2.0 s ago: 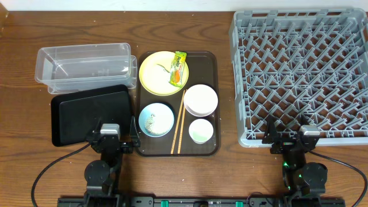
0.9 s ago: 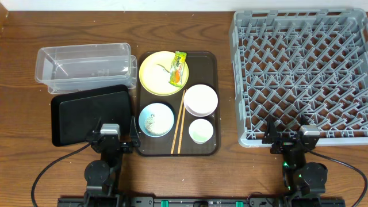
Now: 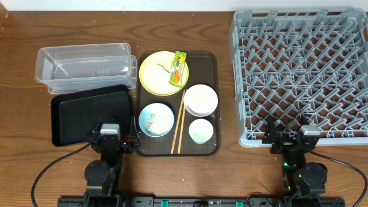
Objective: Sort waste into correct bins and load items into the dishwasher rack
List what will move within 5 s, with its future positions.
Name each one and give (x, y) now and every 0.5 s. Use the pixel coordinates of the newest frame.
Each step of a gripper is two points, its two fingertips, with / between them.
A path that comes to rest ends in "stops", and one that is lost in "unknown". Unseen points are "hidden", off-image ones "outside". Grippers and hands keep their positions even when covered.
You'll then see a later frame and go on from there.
crumpled white tissue: (163, 75) (163, 75) (163, 75) (163, 75) (163, 75) (163, 75) (164, 76) (162, 73) (142, 68) (107, 70) hidden
robot's left gripper: (103, 117)/(133, 118) (106, 122)/(135, 123) (113, 110)/(141, 112) (115, 113)/(143, 112) (118, 75)/(145, 70) (146, 69)/(169, 64) (151, 75)/(172, 72) (159, 74)/(162, 74) (129, 50)/(132, 49) (95, 59)/(111, 51) (139, 61)/(157, 58)
robot's right gripper: (270, 117)/(300, 117) (271, 116)/(302, 117) (271, 101)/(303, 104) (270, 96)/(302, 99) stops

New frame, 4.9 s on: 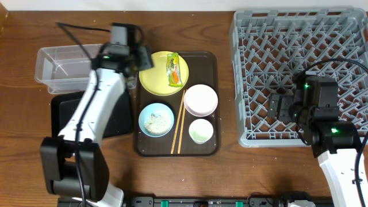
green and orange snack wrapper: (174, 70) (174, 70) hidden hidden (99, 65) (102, 65) stops
robot's left gripper: (131, 60)/(149, 56) (159, 69)/(178, 68) (166, 76)/(183, 76) (171, 77)/(171, 77) (116, 53)/(117, 53) (91, 66)/(101, 59) (95, 69)/(108, 62) (132, 89)/(146, 86) (157, 111)/(171, 111) (171, 121)/(179, 122) (174, 122)/(175, 122)

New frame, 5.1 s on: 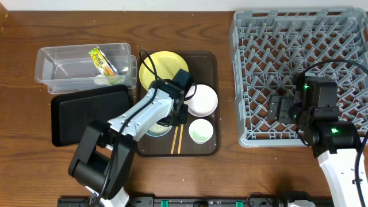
light blue bowl: (156, 120) (149, 115) (113, 108) (111, 100) (109, 95) (107, 92) (105, 89) (103, 85) (101, 82) (100, 83) (102, 87)
white rice: (156, 123) (149, 119) (114, 112) (109, 112) (107, 113) stops
robot's left gripper: (174, 122)/(175, 122) (165, 114)/(166, 114) (126, 100)/(127, 99) (111, 92)/(111, 91) (100, 82)/(100, 82) (100, 82)/(100, 82) (99, 81)/(99, 81) (97, 78)/(97, 78) (96, 77)/(96, 77) (97, 80)/(97, 80) (97, 81)/(97, 80)

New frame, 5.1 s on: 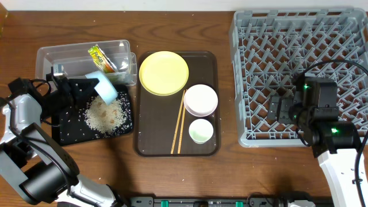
light blue bowl: (102, 87) (112, 90) (126, 95) (149, 109) (154, 113) stops
pale green cup: (201, 131) (201, 131) (201, 131) (201, 131) (201, 131) (200, 132) (198, 134) (192, 114) (192, 87) (195, 82) (198, 84)
robot's left gripper: (97, 81)/(97, 81) (98, 82)/(98, 82) (133, 88)/(134, 88) (168, 112)/(169, 112) (163, 117)/(175, 120) (174, 113)/(187, 116) (189, 131)/(193, 133) (188, 123)/(189, 123) (183, 80)/(183, 80) (194, 88)/(194, 88) (195, 89)/(195, 89)
robot's right gripper: (270, 101)/(302, 104) (270, 102)/(302, 105) (270, 102)/(302, 105) (270, 102)/(302, 105) (270, 102)/(302, 105) (270, 102)/(302, 105) (270, 103)/(302, 105) (271, 99)/(303, 101) (233, 98)/(252, 89) (207, 100)/(213, 82) (204, 98)/(206, 82)

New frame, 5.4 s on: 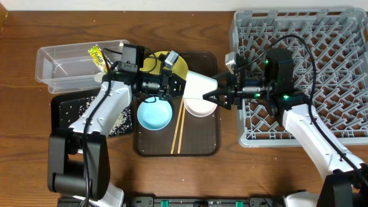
pale green cup: (201, 86) (205, 77) (246, 74) (295, 93) (309, 107) stops
pale pink bowl: (201, 101) (201, 101) (201, 101) (201, 101) (201, 101) (201, 101) (201, 101) (201, 101) (201, 100) (210, 91) (248, 49)
robot's left gripper: (195, 90)/(196, 89) (172, 94)/(179, 91) (136, 95)/(146, 91) (132, 97)/(143, 93) (132, 97)/(142, 93) (131, 97)/(143, 93) (121, 106)/(135, 102) (118, 107)/(133, 102) stops
robot's right gripper: (204, 95)/(205, 83) (211, 82)/(217, 74) (253, 76)/(266, 75) (309, 91)/(327, 95) (305, 101)/(321, 106) (292, 99)/(321, 108) (246, 64)/(270, 60) (202, 90)/(220, 83) (211, 99)/(216, 98) (225, 82)/(225, 82) (269, 22)/(269, 22)

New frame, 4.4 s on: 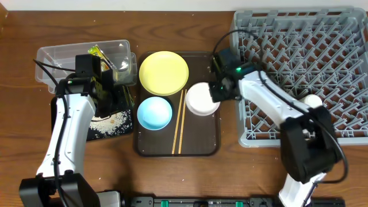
pale pink bowl: (202, 99) (241, 57) (279, 15) (287, 12) (280, 17) (265, 27) (263, 34) (264, 37) stops
robot's left gripper: (118, 107)/(133, 102) (118, 107)/(133, 102) (118, 107)/(133, 102) (118, 108)/(133, 103) (118, 108)/(133, 102) (118, 108)/(133, 103) (118, 108)/(133, 103) (118, 108)/(133, 103) (109, 116)/(125, 110) (96, 121)/(114, 111) (95, 121)/(113, 111)
robot's right gripper: (219, 93)/(219, 93) (259, 28)/(259, 28) (307, 6)/(307, 6) (301, 20)/(301, 20) (292, 24)/(292, 24) (275, 34)/(277, 34) (258, 48)/(266, 45) (261, 33)/(283, 29) (197, 64)/(216, 56) (169, 106)/(183, 99) (172, 114)/(174, 113)

